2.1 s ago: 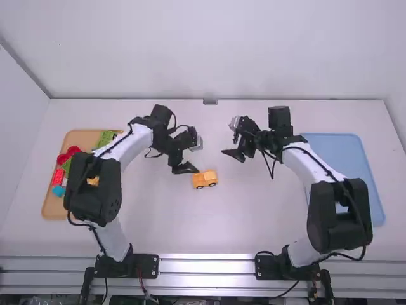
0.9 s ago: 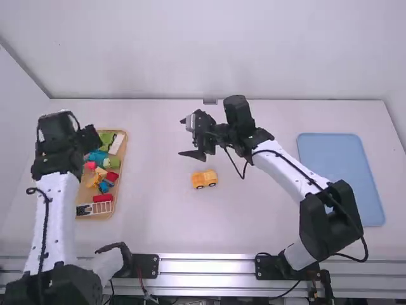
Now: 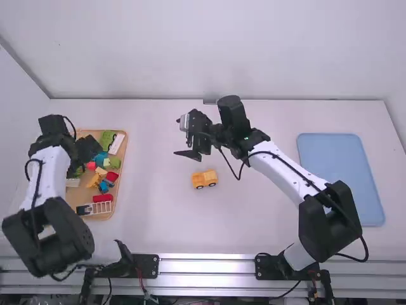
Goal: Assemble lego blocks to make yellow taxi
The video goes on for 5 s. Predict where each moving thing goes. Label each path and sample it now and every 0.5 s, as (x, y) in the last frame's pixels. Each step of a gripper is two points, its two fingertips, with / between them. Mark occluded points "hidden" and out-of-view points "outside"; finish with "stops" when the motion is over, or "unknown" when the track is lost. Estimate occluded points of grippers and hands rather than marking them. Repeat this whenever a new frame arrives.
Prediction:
robot's left gripper: (75, 166)/(97, 149) (89, 164)/(101, 152) (93, 173)/(101, 163) (96, 174)/(103, 166) (98, 179)/(106, 170) (105, 177)/(113, 167) (103, 175)/(110, 166) (105, 174)/(109, 169) stops

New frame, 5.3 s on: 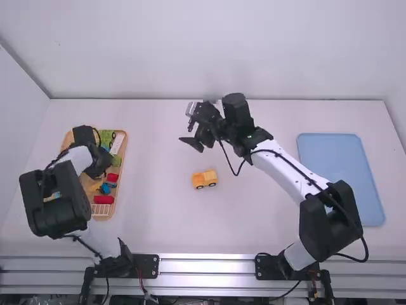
small yellow lego block: hidden hidden (180, 135) hidden hidden hidden hidden (205, 135) (204, 140) (202, 141) (201, 142)
robot's left gripper: (102, 168)/(106, 164) (137, 131)/(142, 132) (186, 132)/(189, 137) (191, 132)/(194, 136) (193, 131)/(197, 135) (193, 131)/(197, 135) (187, 125)/(206, 144) (188, 126)/(198, 147) (196, 131)/(199, 152) (197, 132)/(199, 152) (200, 137)/(201, 153)
robot's right gripper: (181, 137)/(191, 111) (200, 129)/(212, 109) (205, 135)/(212, 120) (198, 135)/(201, 124) (193, 133)/(196, 126) (192, 131)/(194, 127) (193, 132)/(194, 127) (205, 132)/(205, 126) (204, 140)/(203, 133) (201, 142)/(199, 135) (201, 143)/(199, 136)

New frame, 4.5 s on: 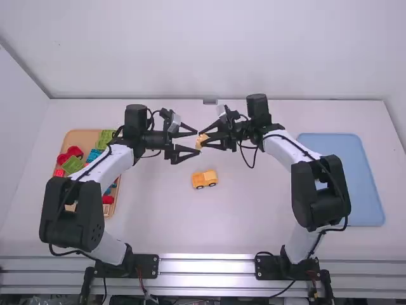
small yellow lego block: (202, 141) (201, 142) (201, 141) (201, 140) (196, 146) (189, 158) (181, 181) (180, 186) stops
robot's left gripper: (197, 132)/(199, 152) (200, 137)/(201, 153) (200, 140)/(201, 149) (200, 141)/(201, 147) (197, 141)/(200, 147) (178, 168)/(181, 173) (176, 183)/(177, 189) (178, 173)/(180, 196) (180, 173)/(183, 196) (174, 174)/(179, 198) (178, 178)/(183, 198)
robot's right gripper: (201, 142)/(199, 135) (201, 143)/(199, 136) (200, 143)/(198, 136) (200, 144)/(198, 135) (204, 133)/(205, 111) (218, 121)/(235, 111) (218, 121)/(236, 110) (218, 121)/(236, 110) (218, 123)/(234, 110) (219, 136)/(229, 117) (214, 140)/(222, 120)

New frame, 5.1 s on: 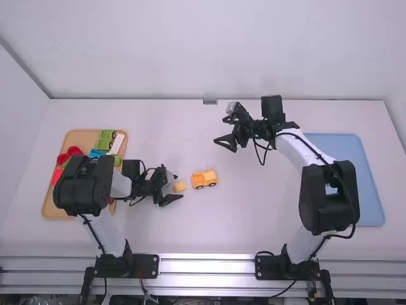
small yellow lego block: (180, 186) (180, 185) (180, 184) (182, 170) (190, 170) (191, 170) (192, 172) (194, 174) (197, 174) stops
robot's left gripper: (178, 177)/(183, 195) (179, 181)/(181, 191) (179, 182)/(181, 188) (182, 168)/(184, 175) (190, 168)/(192, 175) (190, 168)/(192, 175) (191, 169)/(192, 176) (193, 171)/(194, 178) (197, 169)/(197, 176) (201, 168)/(201, 175) (202, 166)/(202, 181)
robot's right gripper: (214, 140)/(222, 120) (214, 140)/(222, 120) (214, 138)/(223, 117) (225, 153)/(228, 130) (211, 178)/(208, 155) (208, 186)/(205, 163) (205, 187)/(204, 169) (205, 182)/(206, 168) stops

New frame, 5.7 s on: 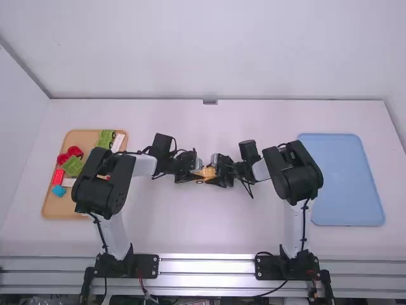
robot's left gripper: (204, 167)/(204, 177) (203, 170)/(203, 176) (203, 169)/(204, 176) (204, 163)/(205, 178) (201, 170)/(201, 170) (202, 172)/(202, 172) (195, 150)/(197, 172) (189, 135)/(195, 159) (169, 124)/(183, 142) (124, 114)/(150, 122) (71, 138)/(99, 127)
robot's right gripper: (206, 180)/(207, 167) (206, 181)/(207, 168) (206, 181)/(207, 168) (206, 181)/(207, 168) (205, 181)/(206, 167) (205, 181)/(206, 168) (205, 180)/(207, 165) (202, 178)/(204, 165) (210, 187)/(210, 168) (209, 158)/(213, 133) (174, 153)/(177, 125)

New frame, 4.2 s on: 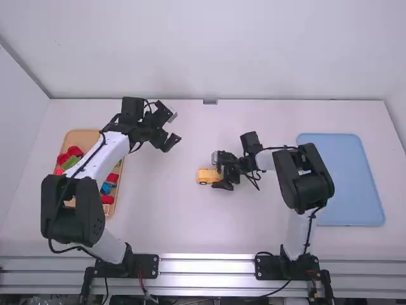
robot's left gripper: (162, 122)/(179, 138) (92, 118)/(121, 116) (60, 148)/(87, 132) (52, 162)/(78, 142) (70, 174)/(91, 155) (85, 192)/(93, 167) (92, 193)/(97, 171) (96, 190)/(98, 171) (98, 189)/(99, 175) (97, 191)/(98, 176) (100, 193)/(100, 179)
robot's right gripper: (212, 184)/(212, 162) (199, 154)/(203, 130) (166, 157)/(169, 130) (159, 158)/(162, 130) (163, 154)/(167, 126) (168, 148)/(174, 121) stops

